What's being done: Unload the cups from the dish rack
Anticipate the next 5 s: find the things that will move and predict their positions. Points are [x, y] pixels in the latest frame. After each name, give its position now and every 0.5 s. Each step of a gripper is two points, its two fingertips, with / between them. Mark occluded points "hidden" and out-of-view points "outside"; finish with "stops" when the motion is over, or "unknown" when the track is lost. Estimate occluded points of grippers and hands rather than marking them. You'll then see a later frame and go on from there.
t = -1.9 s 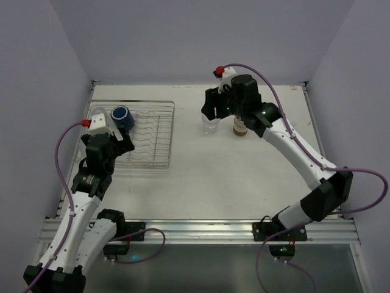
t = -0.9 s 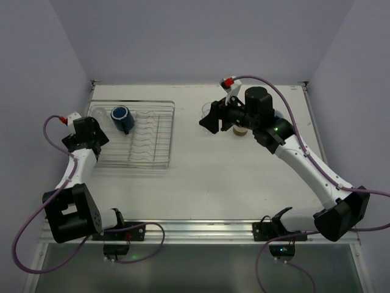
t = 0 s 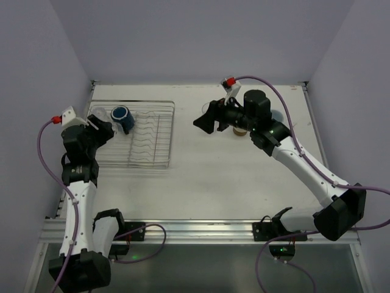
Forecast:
clear plastic cup: [107, 126] [165, 130] [180, 129] [191, 126] [214, 88] [215, 98] [213, 105] [213, 108] stops
robot's left gripper: [97, 132]/[110, 124] [155, 127]/[161, 126] [171, 126]/[174, 127] [150, 117]/[163, 122] [133, 138]/[154, 141] [132, 138]/[153, 141] [132, 138]/[153, 141] [132, 138]/[153, 141] [131, 138]/[152, 140] [127, 135]/[148, 133] [112, 125]/[131, 114]
robot's right gripper: [194, 122]/[205, 116] [188, 127]/[194, 126] [178, 132]/[179, 131] [187, 128]/[187, 127] [208, 88]/[210, 87] [207, 99]/[208, 98] [206, 107]/[207, 106] [205, 109]/[207, 108] [201, 108]/[209, 104] [198, 107]/[213, 100] [200, 125]/[214, 116]

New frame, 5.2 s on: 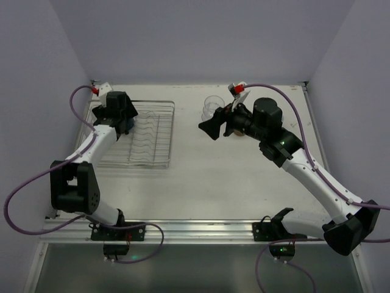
dark blue mug: [122, 118] [122, 118] [122, 119] [122, 118] [140, 116] [175, 126] [185, 132] [198, 141] [214, 152] stops
robot's left gripper: [110, 121]/[129, 110] [112, 117]/[130, 108] [114, 118]/[131, 111] [108, 118]/[126, 111] [136, 114]/[152, 108] [168, 125]/[175, 124] [179, 127]/[183, 128] [163, 118]/[176, 124] [135, 134]/[157, 137] [128, 137]/[151, 138] [122, 136]/[145, 135]
robot's right gripper: [200, 124]/[213, 115] [196, 127]/[208, 117] [194, 128]/[207, 118] [189, 129]/[201, 119] [185, 133]/[194, 128] [186, 128]/[192, 126] [186, 131]/[186, 130] [193, 140]/[194, 139] [211, 153]/[212, 152] [204, 159]/[205, 158] [198, 159]/[212, 151]

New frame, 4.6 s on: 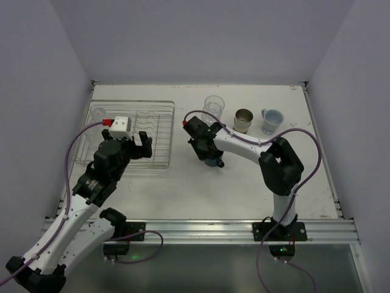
clear plastic cup: [94, 134] [94, 134] hidden hidden hidden hidden hidden [165, 125] [179, 130] [201, 133] hidden
robot's left gripper: [128, 137]/[151, 138] [120, 134]/[143, 132] [92, 137]/[112, 125] [84, 138]/[101, 125] [87, 132]/[98, 123] [92, 131]/[104, 122] [127, 114]/[136, 109] [157, 121]/[160, 120] [165, 129]/[167, 131] [156, 123]/[167, 130] [141, 131]/[160, 136]
robot's right gripper: [204, 158]/[205, 157] [197, 155]/[211, 148] [196, 156]/[210, 147] [196, 153]/[210, 145] [194, 155]/[207, 147] [194, 156]/[206, 147] [188, 153]/[199, 143] [171, 142]/[181, 133] [173, 137]/[174, 135] [185, 141]/[185, 141] [240, 142]/[242, 142]

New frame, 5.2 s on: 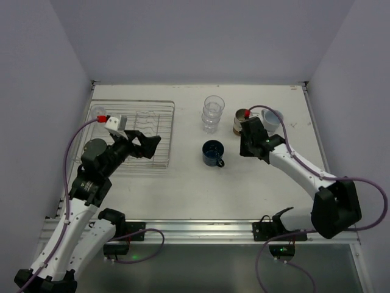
clear plastic cup: [101, 118] [101, 118] [101, 118] [101, 118] hidden [101, 118] [103, 118] [118, 118] [153, 112] [191, 132] [198, 132]
robot's left gripper: [141, 131]/[160, 137] [140, 132]/[160, 137] [132, 133]/[153, 134] [131, 122]/[151, 116] [96, 124]/[113, 112] [91, 115]/[107, 104] [95, 116]/[106, 108] [106, 117]/[117, 108] [142, 108]/[151, 104] [182, 126]/[185, 126] [190, 126]/[192, 127]
robot's right gripper: [243, 151]/[244, 151] [237, 153]/[242, 152] [230, 143]/[244, 143] [231, 149]/[246, 146] [234, 146]/[250, 143] [232, 148]/[248, 145] [232, 148]/[247, 145] [227, 149]/[242, 146] [214, 146]/[223, 140] [199, 139]/[205, 133] [195, 138]/[195, 138]

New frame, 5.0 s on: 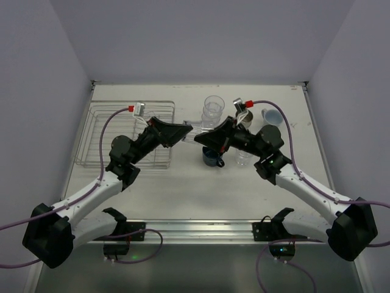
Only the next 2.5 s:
clear plastic cup: [197, 132] [216, 137] [235, 143] [247, 147] stops
robot's left gripper: [190, 126]/[192, 127] [165, 114]/[180, 120] [147, 137]/[167, 145] [142, 137]/[163, 145] stops
robot's right gripper: [195, 138]/[195, 138] [211, 139]/[212, 138] [244, 143]/[245, 143] [241, 145]/[242, 144] [239, 147]/[242, 146] [234, 143]/[246, 140]

